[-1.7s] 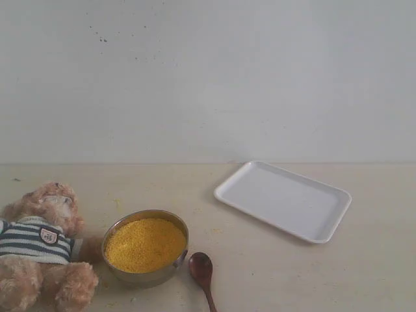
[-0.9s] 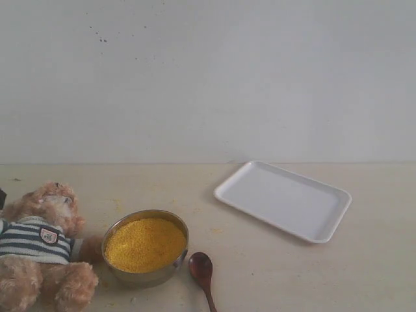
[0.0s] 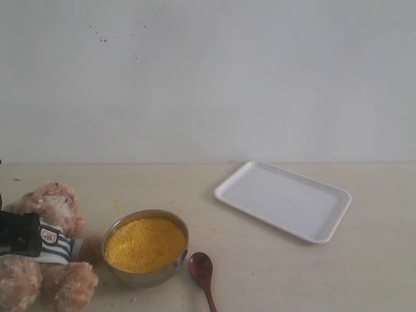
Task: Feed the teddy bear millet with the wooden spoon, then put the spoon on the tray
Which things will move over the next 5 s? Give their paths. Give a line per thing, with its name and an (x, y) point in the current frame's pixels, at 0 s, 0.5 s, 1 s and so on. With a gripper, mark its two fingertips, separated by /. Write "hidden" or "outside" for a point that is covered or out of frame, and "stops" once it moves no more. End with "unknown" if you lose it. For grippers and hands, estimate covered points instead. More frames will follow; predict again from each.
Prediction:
teddy bear in striped shirt: (40, 246) (40, 242) (38, 242) (41, 234) (51, 219) (59, 214) (62, 209) (62, 210) (65, 208) (68, 205) (69, 202)
robot's left gripper: outside/(41, 252) outside/(60, 237) (17, 259)/(50, 247) (9, 241)/(40, 242) (52, 198)/(78, 193) (53, 202)/(78, 194) (51, 196)/(76, 189) (53, 196)/(78, 189) (62, 196)/(86, 191) (67, 190)/(90, 184) (67, 187)/(90, 180)
robot's right gripper: outside outside outside outside outside outside outside (365, 142)/(365, 142) (253, 243)/(253, 243) (218, 299)/(219, 298) (199, 311)/(224, 301)

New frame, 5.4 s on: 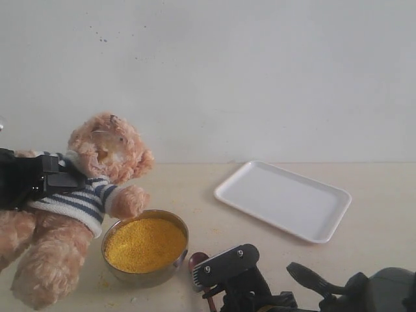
teddy bear in striped shirt: (69, 201) (69, 201) (69, 202) (68, 207) (68, 207) (62, 202) (53, 195) (43, 198) (37, 203) stops
dark wooden spoon: (205, 286) (205, 286) (205, 286) (205, 286) (203, 287) (225, 250) (254, 187) (121, 115) (135, 138) (168, 179) (164, 204)
robot's left gripper: (67, 187)/(90, 180) (67, 187)/(90, 180) (67, 187)/(90, 181) (67, 190)/(90, 185) (67, 190)/(90, 185) (58, 189)/(83, 184) (40, 183)/(65, 175) (27, 188)/(52, 179) (9, 191)/(36, 181) (0, 203)/(25, 189) (9, 198)/(33, 185)
robot's right gripper: outside outside outside outside outside (226, 305)/(237, 300) (264, 220)/(275, 219) (123, 119)/(136, 127) (166, 156)/(177, 156) (200, 205)/(207, 194) (180, 250)/(182, 237)

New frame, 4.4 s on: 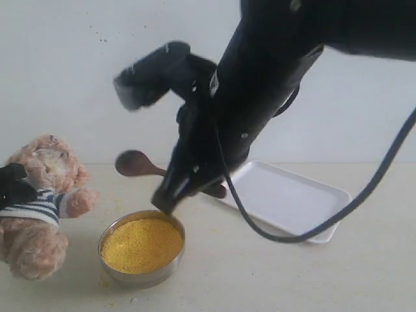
teddy bear in striped shirt: (35, 207) (35, 205) (35, 203) (36, 202) (42, 210) (56, 230) (58, 245) (56, 258) (55, 272) (49, 265) (49, 265)
dark wooden spoon: (168, 174) (164, 199) (160, 224) (160, 234) (169, 223) (189, 214) (172, 206) (146, 197) (121, 188) (117, 214) (125, 206)
robot's left gripper: (8, 205)/(33, 191) (7, 199)/(31, 185) (10, 197)/(34, 184) (11, 197)/(35, 184) (23, 204)/(46, 191) (49, 229)/(69, 215) (34, 253)/(51, 233) (37, 263)/(54, 243) (43, 284)/(59, 262) (46, 277)/(61, 255) (46, 276)/(61, 255)
robot's right gripper: (182, 191)/(190, 181) (183, 242)/(184, 230) (168, 262)/(171, 249) (171, 248)/(176, 237) (181, 233)/(190, 227) (209, 222)/(217, 217) (201, 224)/(209, 219) (195, 203)/(203, 199) (141, 205)/(151, 196) (141, 231)/(147, 217) (152, 218)/(157, 204)

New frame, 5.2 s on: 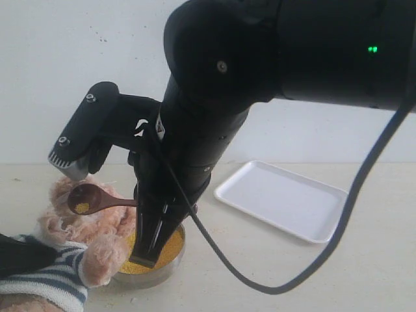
teddy bear in striped shirt: (49, 265) (49, 264) (49, 264) (49, 264) (50, 258) (28, 231) (28, 226) (37, 231) (37, 230) (40, 229) (48, 244)
dark wooden spoon: (129, 203) (135, 195) (118, 188) (120, 194) (124, 168) (152, 189) (164, 220) (161, 242) (162, 239) (174, 217) (188, 194)
robot's left gripper: (46, 276)/(60, 255) (46, 275)/(60, 254) (46, 275)/(60, 254) (46, 275)/(61, 254) (46, 269)/(60, 248) (15, 244)/(34, 226) (8, 233)/(27, 216) (23, 231)/(39, 214) (23, 231)/(40, 214) (35, 224)/(48, 208) (46, 256)/(58, 235)
robot's right gripper: (153, 218)/(158, 204) (155, 215)/(161, 201) (141, 202)/(144, 187) (157, 211)/(158, 196) (151, 194)/(153, 179) (220, 170)/(223, 157) (177, 233)/(180, 222) (179, 250)/(183, 239) (173, 263)/(179, 252) (183, 227)/(189, 218) (205, 197)/(214, 191)

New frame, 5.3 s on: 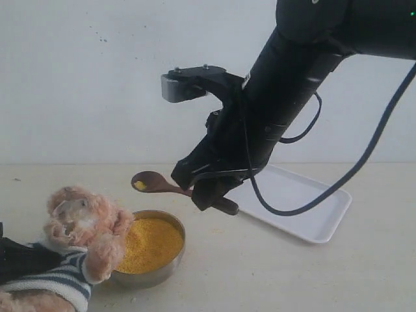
teddy bear in striped shirt: (52, 268) (46, 249) (43, 242) (43, 242) (43, 242) (43, 242) (43, 242) (43, 242) (43, 242) (44, 240) (45, 238)
dark wooden spoon: (182, 192) (117, 179) (92, 165) (94, 172) (98, 194) (95, 179) (105, 180) (110, 174) (115, 169) (150, 156) (193, 141)
robot's left gripper: (48, 282)/(61, 260) (52, 265)/(61, 242) (42, 251)/(52, 229) (41, 251)/(52, 229) (41, 251)/(52, 229) (43, 251)/(54, 229) (44, 251)/(54, 229) (44, 251)/(54, 229) (44, 251)/(54, 229) (44, 251)/(54, 229) (43, 247)/(53, 224)
robot's right gripper: (194, 205)/(203, 200) (132, 217)/(142, 211) (106, 173)/(116, 166) (118, 196)/(128, 188) (118, 212)/(127, 201) (116, 198)/(124, 186) (129, 197)/(135, 184) (131, 194)/(136, 181) (137, 184)/(141, 170) (137, 190)/(141, 176) (158, 169)/(164, 156)

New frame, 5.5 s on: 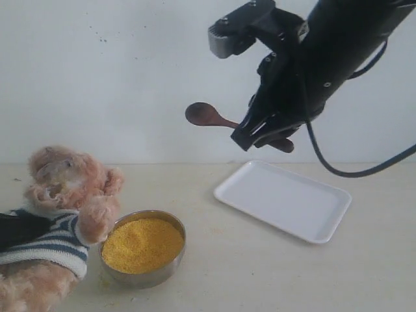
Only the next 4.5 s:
teddy bear in striped shirt: (47, 235) (43, 230) (40, 225) (39, 217) (45, 205) stops
dark wooden spoon: (237, 127) (228, 147) (219, 167) (203, 182) (177, 216) (170, 236) (169, 246) (168, 247) (167, 249) (182, 211)
robot's left gripper: (42, 246)/(53, 225) (39, 246)/(51, 226) (30, 241)/(44, 221) (28, 222)/(41, 202) (46, 215)/(53, 192) stops
robot's right gripper: (252, 143)/(260, 136) (274, 174)/(282, 169) (228, 184)/(236, 177) (215, 199)/(222, 191) (186, 213)/(190, 203) (196, 242)/(198, 230) (178, 267)/(181, 255) (176, 268)/(181, 256) (181, 265)/(186, 255) (191, 226)/(198, 217)

